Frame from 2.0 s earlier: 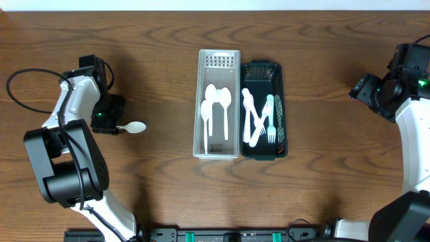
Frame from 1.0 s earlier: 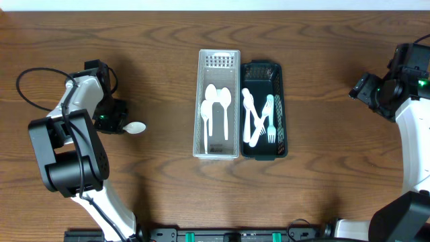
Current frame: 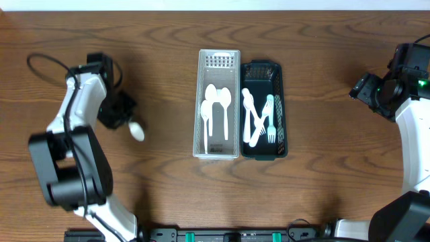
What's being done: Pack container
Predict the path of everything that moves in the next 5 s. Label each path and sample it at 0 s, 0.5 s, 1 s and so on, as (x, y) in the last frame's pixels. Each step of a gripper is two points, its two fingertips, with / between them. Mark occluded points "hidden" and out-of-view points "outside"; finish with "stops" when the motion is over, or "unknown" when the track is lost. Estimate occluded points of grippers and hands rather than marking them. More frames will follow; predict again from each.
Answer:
white plastic spoon: (128, 119) (162, 119) (196, 119) (217, 120) stops
robot's left gripper: (128, 121)/(129, 120) (191, 91)/(192, 91) (190, 97)/(215, 100) (104, 68)/(146, 64) (33, 135)/(89, 119) (33, 144)/(89, 128) stops
robot's right gripper: (357, 91)/(383, 106) (357, 91)/(383, 106) (357, 91)/(382, 105) (370, 66)/(408, 76) (388, 101)/outside (375, 118)/(426, 127) (371, 119)/(422, 127) (359, 123)/(407, 127) (349, 131)/(400, 128) (327, 143)/(372, 134) (308, 154)/(345, 145)

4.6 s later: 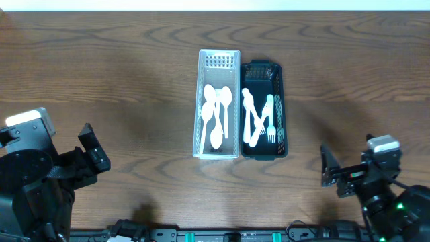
robot's left gripper: (33, 144)/(89, 128) (33, 144)/(89, 128) (33, 144)/(89, 128) (33, 144)/(89, 128) (33, 144)/(89, 128) (33, 144)/(89, 128) (33, 144)/(89, 128) (31, 144)/(88, 129) (26, 146)/(84, 132) (37, 150)/(86, 130) (71, 161)/(110, 145)
robot's right gripper: (322, 145)/(365, 136) (306, 155)/(343, 146) (301, 159)/(336, 151) (298, 161)/(332, 153) stops

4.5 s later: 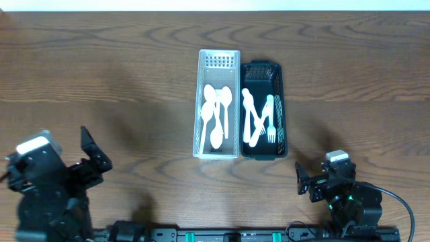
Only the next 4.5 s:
robot's left gripper: (37, 150)/(86, 130) (71, 161)/(110, 145) (84, 167)/(120, 152) (93, 169)/(127, 156) stops

